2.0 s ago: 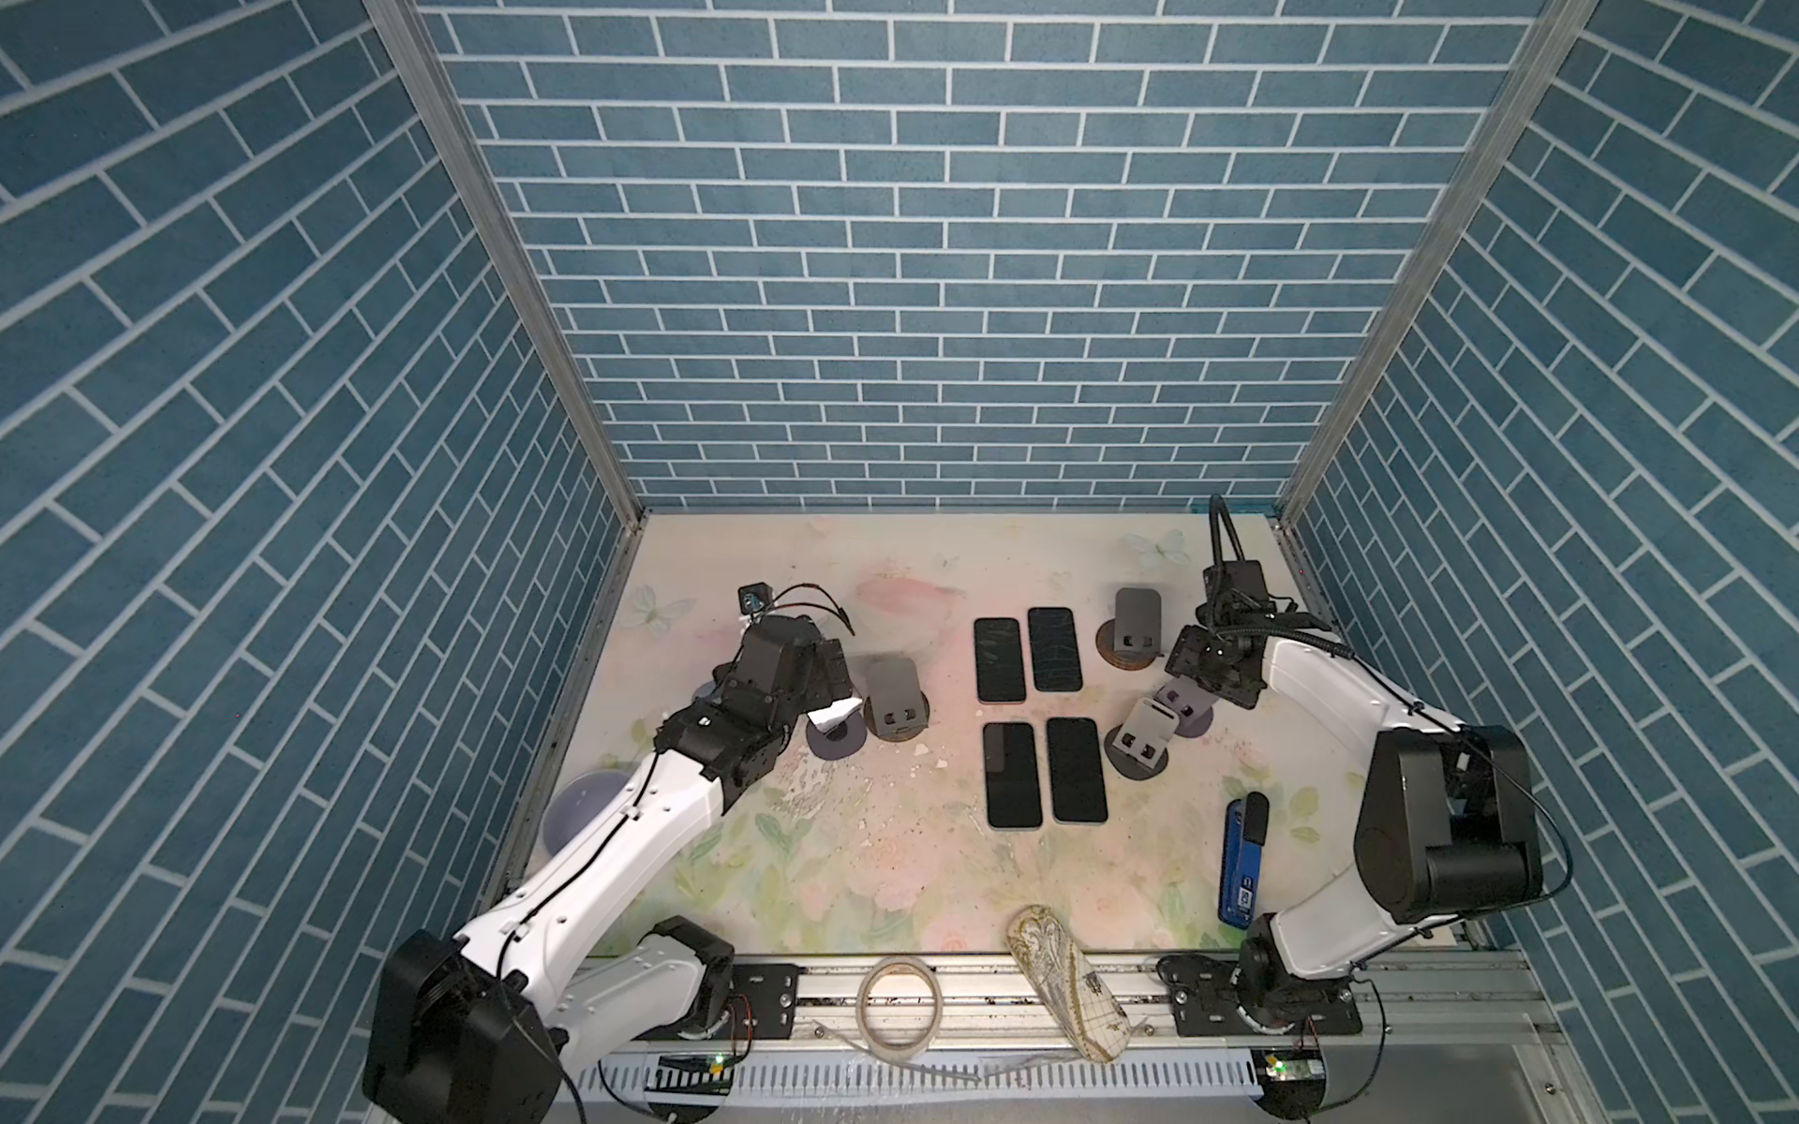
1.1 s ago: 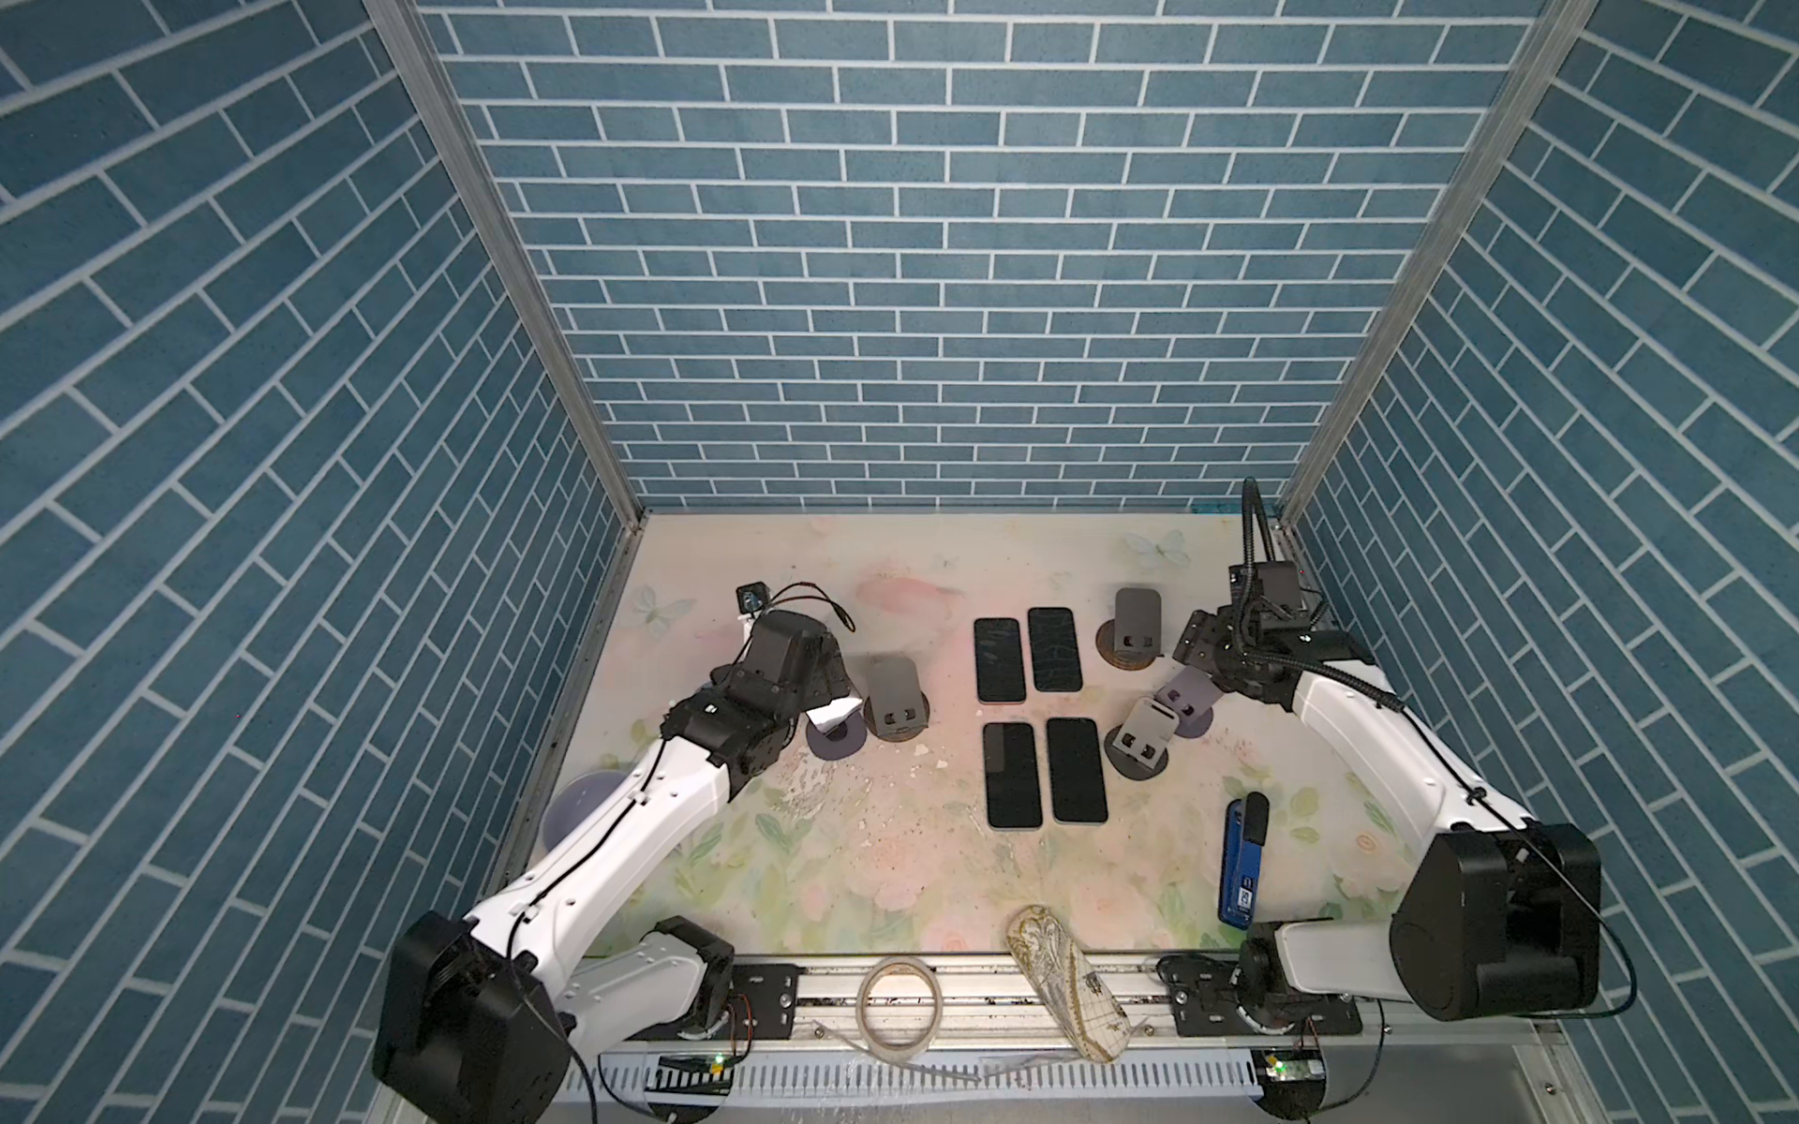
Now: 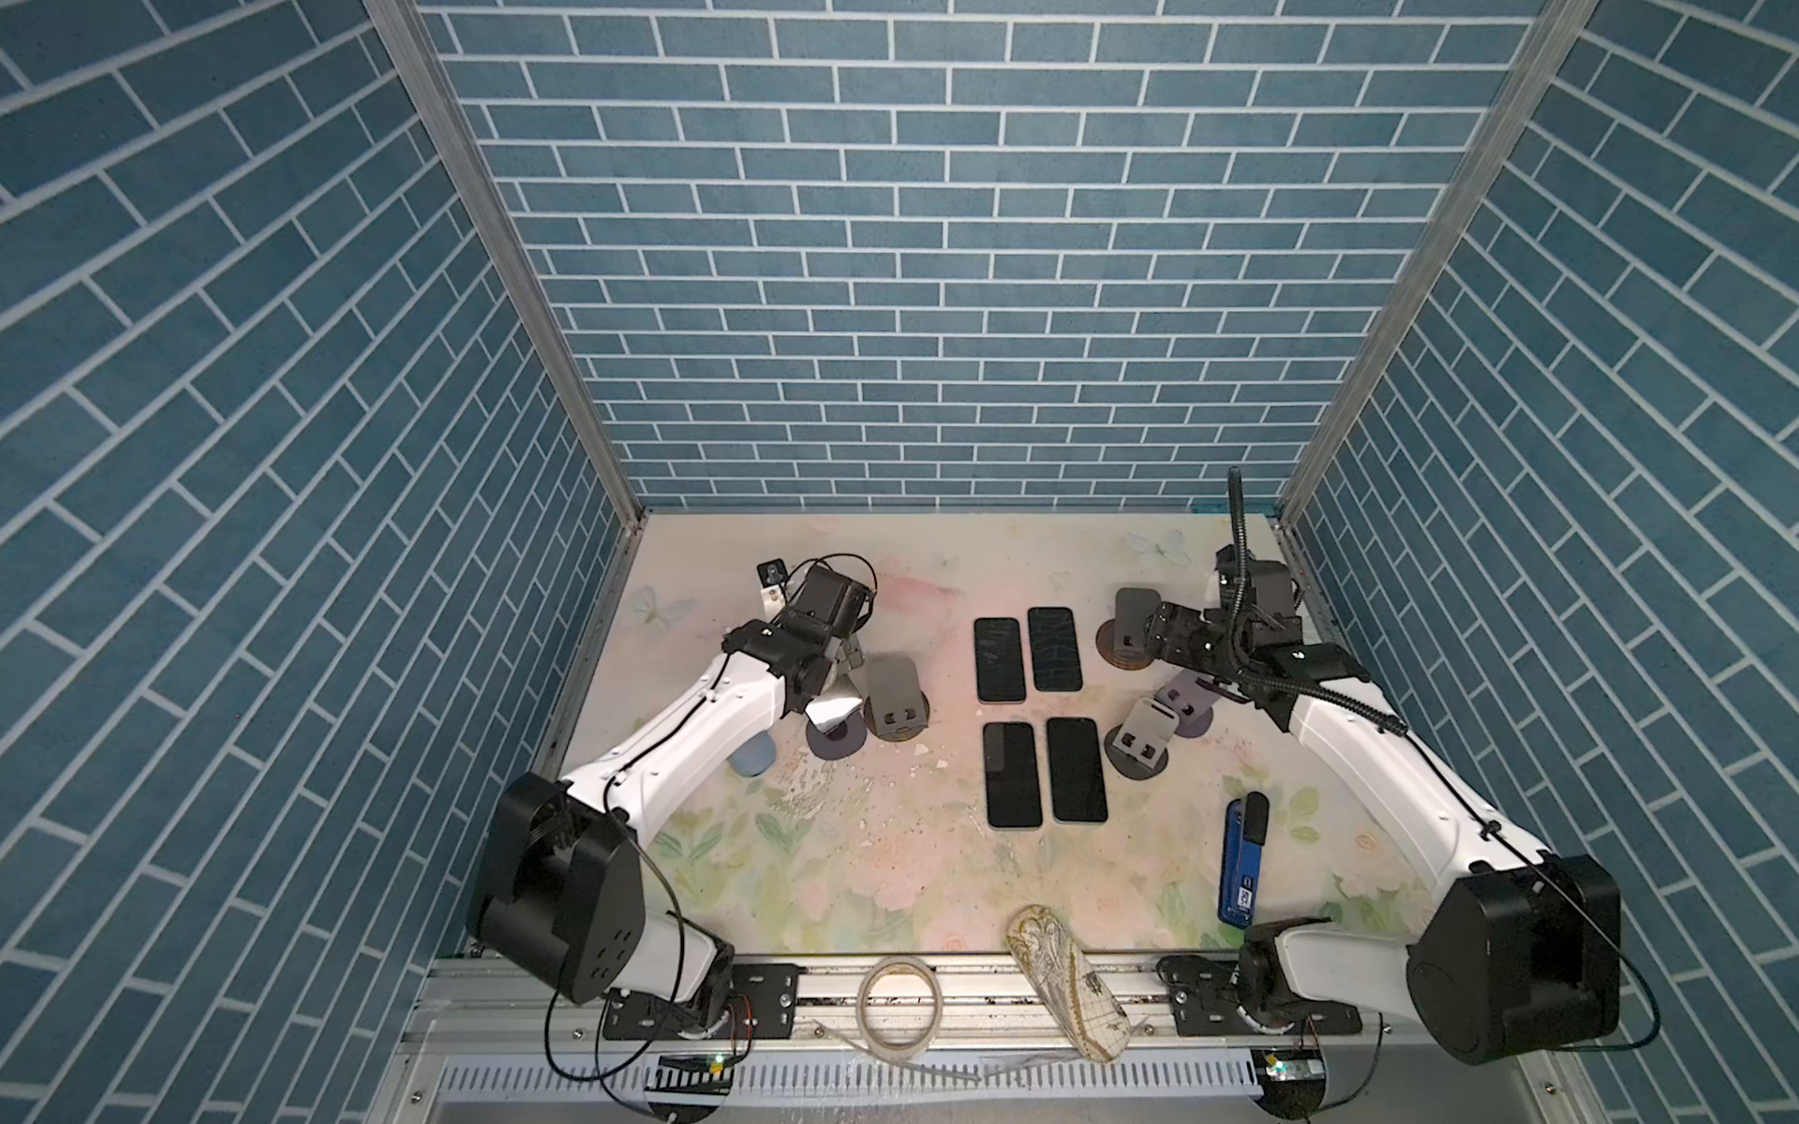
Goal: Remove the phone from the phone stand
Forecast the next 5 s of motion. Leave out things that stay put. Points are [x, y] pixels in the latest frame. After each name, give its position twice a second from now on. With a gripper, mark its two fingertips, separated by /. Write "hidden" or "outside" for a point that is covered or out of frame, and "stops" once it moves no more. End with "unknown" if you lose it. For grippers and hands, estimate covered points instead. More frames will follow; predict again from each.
black smartphone: [826, 691] [826, 691] [826, 691] [820, 688] [818, 679] [823, 672] [877, 700] [918, 759] [930, 801] [929, 822] [928, 831]
robot's left gripper: [760, 664]/[831, 640] [764, 659]/[833, 636] [765, 662]/[828, 639] [773, 661]/[822, 641] [772, 660]/[822, 641] [780, 630]/[834, 615] [848, 648]/[905, 647] [903, 715]/[958, 723] [909, 763]/[964, 768] [904, 795]/[957, 799] [904, 804]/[957, 807]
robot's right gripper: [1145, 624]/[1197, 640] [1139, 627]/[1191, 640] [1133, 632]/[1186, 643] [1129, 637]/[1181, 648] [1127, 638]/[1179, 649] [1121, 644]/[1172, 655] [1108, 645]/[1158, 654] [1102, 646]/[1152, 654] [1108, 651]/[1159, 660] [1115, 662]/[1166, 671] [1119, 670]/[1172, 679]

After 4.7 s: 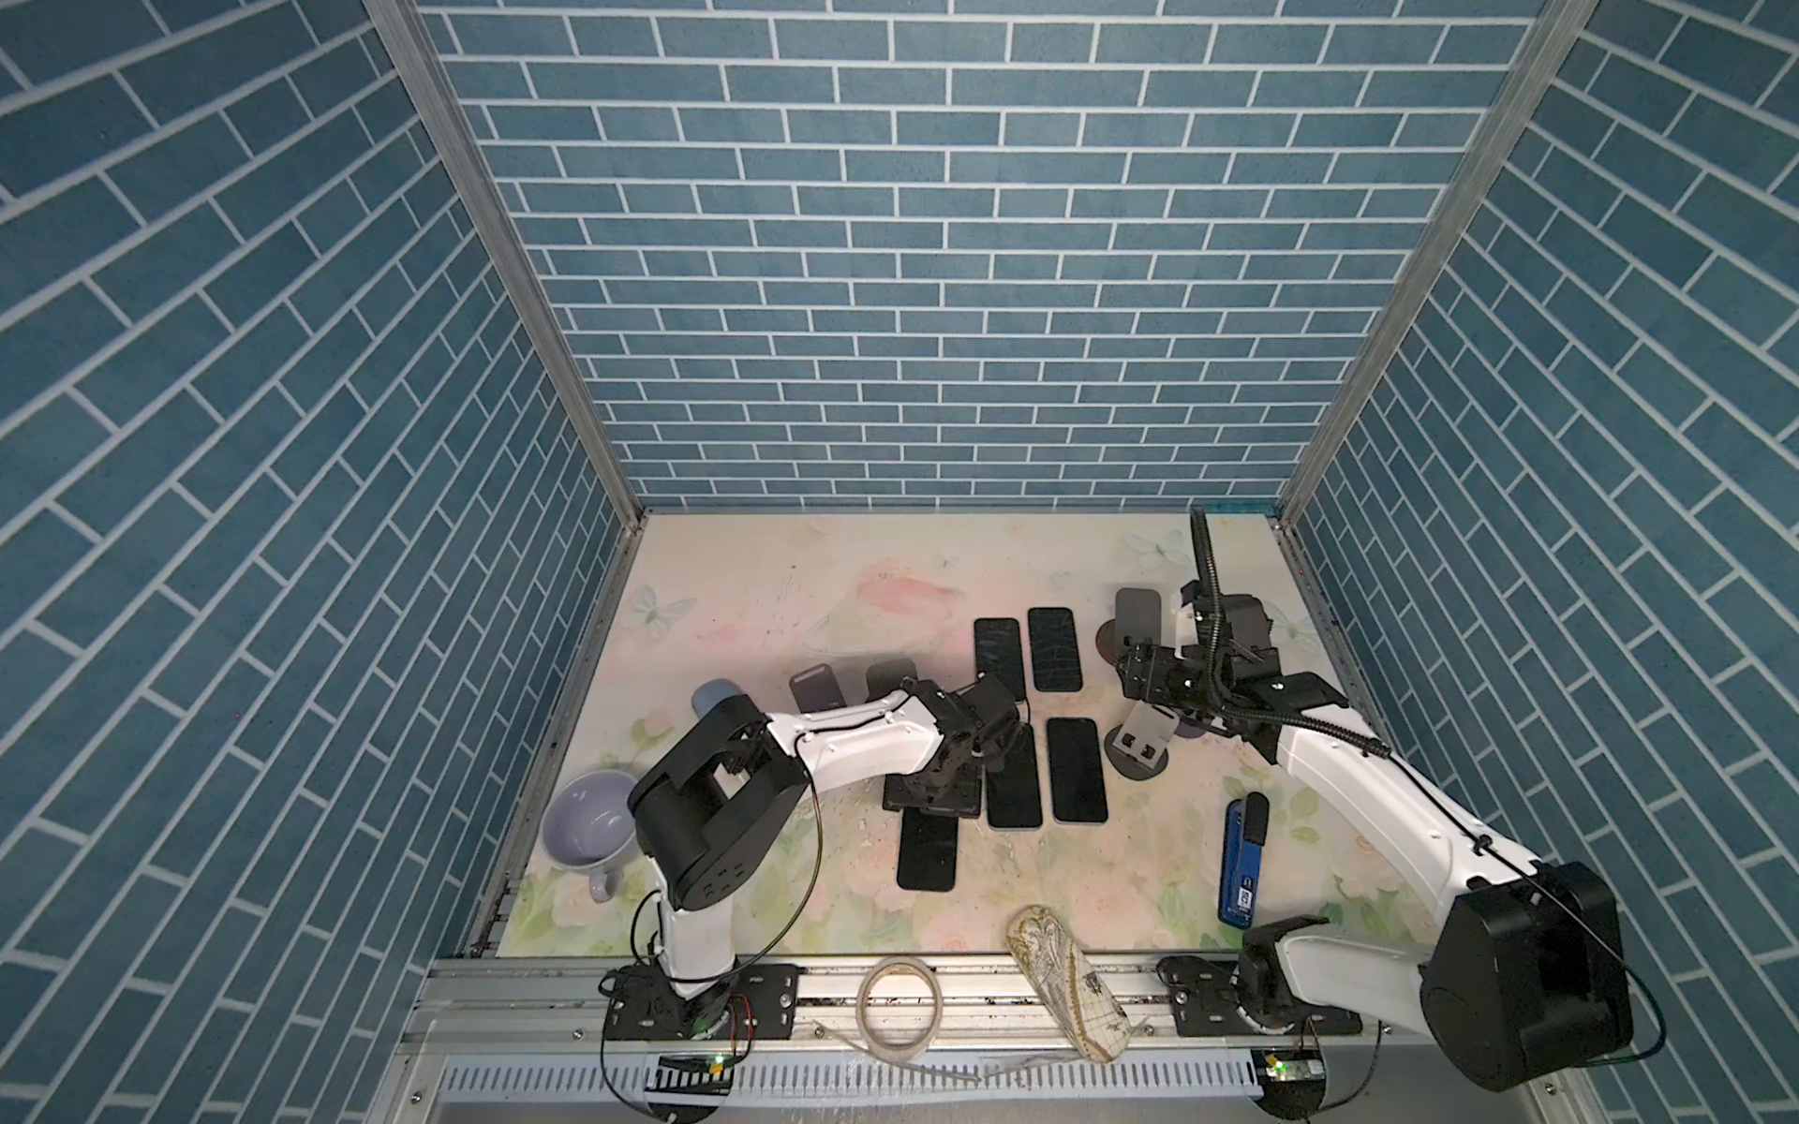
robot's left gripper: [906, 802]/[959, 807] [906, 801]/[959, 805] [906, 800]/[960, 803] [903, 799]/[963, 802] [905, 776]/[969, 782] [903, 745]/[975, 761] [816, 688]/[897, 694] [641, 728]/[724, 698] [633, 728]/[712, 700] [634, 715]/[708, 691] [677, 684]/[748, 674]
robot's right gripper: [1118, 666]/[1170, 675] [1120, 670]/[1173, 679] [1122, 670]/[1175, 679] [1123, 673]/[1177, 682] [1125, 671]/[1179, 680] [1130, 673]/[1186, 683] [1210, 667]/[1281, 689] [1321, 694]/[1397, 743] [1283, 690]/[1355, 729] [1240, 658]/[1309, 684] [1217, 662]/[1285, 681]

